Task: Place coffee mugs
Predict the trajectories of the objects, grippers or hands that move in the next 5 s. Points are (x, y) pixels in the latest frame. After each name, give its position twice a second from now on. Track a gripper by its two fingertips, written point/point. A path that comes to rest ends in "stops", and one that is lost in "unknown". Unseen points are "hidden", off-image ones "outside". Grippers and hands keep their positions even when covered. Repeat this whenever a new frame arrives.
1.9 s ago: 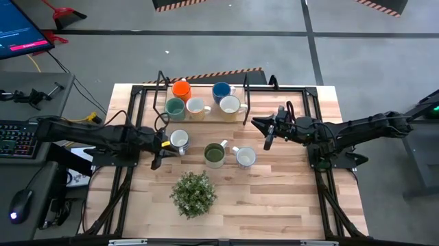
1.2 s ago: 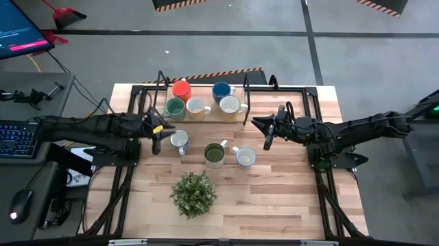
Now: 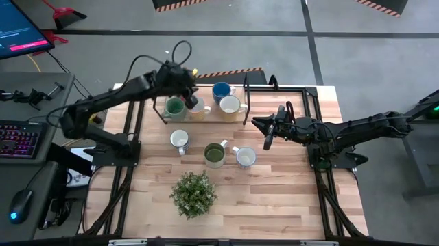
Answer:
robot's left gripper: (196, 86)/(198, 89) (204, 83)/(206, 86) (197, 86)/(198, 88) (193, 87)/(194, 89) (193, 90)/(194, 91) (193, 90)/(195, 91) (195, 93)/(196, 94) (193, 89)/(194, 91) (189, 89)/(190, 90) stops

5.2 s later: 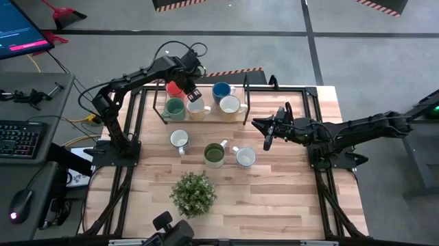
small cream and tan mug: (197, 109) (197, 109) (197, 109) (197, 109) (197, 109) (197, 107) (196, 104) (196, 100) (195, 98) (195, 96) (195, 95)
robot's left gripper: (190, 88)/(192, 90) (194, 97)/(194, 99) (195, 119)/(195, 121) (197, 119)/(197, 122) (197, 118)/(197, 120) (197, 113)/(197, 116) (195, 109)/(196, 111) (196, 104)/(196, 106) (196, 103)/(196, 105) (196, 100)/(196, 103) (194, 98)/(195, 100)

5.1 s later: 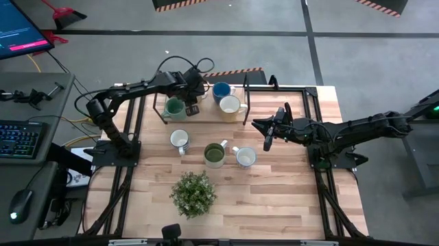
robot's left gripper: (194, 98)/(194, 100) (195, 97)/(195, 99) (198, 104)/(199, 106) (190, 109)/(190, 111) (177, 118)/(177, 120) (176, 122)/(177, 124) (179, 121)/(180, 123) stops
robot's right gripper: (251, 123)/(252, 121) (251, 123)/(252, 121) (251, 124)/(252, 122) (247, 120)/(248, 117) (234, 96)/(236, 94) (231, 84)/(232, 82) (234, 83)/(234, 81) (234, 85)/(234, 84) (235, 86)/(235, 86) (234, 90)/(234, 90) (230, 90)/(230, 90)

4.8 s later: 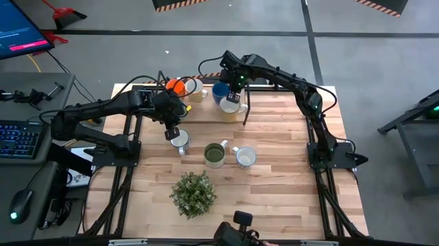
robot's left gripper: (180, 120)/(180, 122) (180, 120)/(180, 122) (180, 120)/(180, 122) (179, 120)/(180, 122) (179, 120)/(180, 122) (179, 119)/(180, 121) (179, 119)/(180, 121) (162, 131)/(162, 133) (156, 133)/(156, 135) stops
robot's right gripper: (232, 90)/(232, 90) (229, 90)/(229, 90) (227, 91)/(227, 91) (230, 86)/(230, 86) (231, 79)/(231, 79) (226, 102)/(226, 102) (221, 116)/(221, 116) (221, 117)/(221, 117) (219, 116)/(219, 116) (213, 122)/(213, 122) (226, 127)/(226, 127)

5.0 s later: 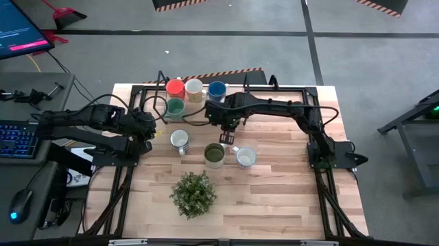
large white and yellow mug: hidden (230, 108) (230, 108) (230, 108) (231, 107) (232, 103) (234, 100) (235, 97) (236, 95) (237, 94) (237, 92)
robot's right gripper: (226, 127)/(226, 127) (235, 137)/(235, 137) (231, 131)/(231, 131) (222, 122)/(222, 122) (221, 120)/(221, 120) (224, 115)/(224, 115) (228, 112)/(228, 112) (231, 107)/(231, 107) (233, 102)/(233, 102) (233, 98)/(233, 98) (234, 98)/(234, 98)

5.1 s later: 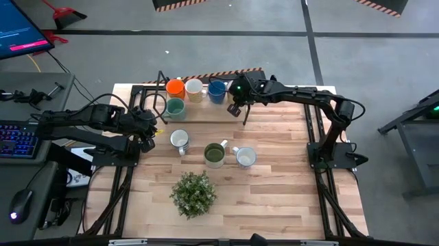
robot's left gripper: (157, 130)/(157, 132) (157, 130)/(157, 132) (157, 130)/(157, 132) (156, 130)/(157, 132) (159, 129)/(160, 131) (166, 127)/(166, 129) (173, 129)/(173, 134) (182, 127)/(182, 134) (185, 129)/(185, 136) (188, 130)/(187, 136) (188, 133)/(188, 134)
robot's right gripper: (234, 98)/(234, 98) (231, 100)/(231, 100) (222, 105)/(222, 105) (245, 137)/(245, 137) (249, 151)/(249, 151) (240, 142)/(241, 139) (253, 140)/(257, 133) (259, 139)/(263, 132) stops

